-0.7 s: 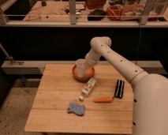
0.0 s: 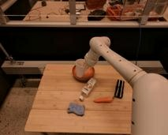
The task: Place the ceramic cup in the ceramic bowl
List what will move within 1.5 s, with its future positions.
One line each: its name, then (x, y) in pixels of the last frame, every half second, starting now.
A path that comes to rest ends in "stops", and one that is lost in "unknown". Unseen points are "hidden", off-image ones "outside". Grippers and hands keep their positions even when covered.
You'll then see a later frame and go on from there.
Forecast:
white ceramic cup: (80, 68) (80, 68) (80, 69) (82, 71)

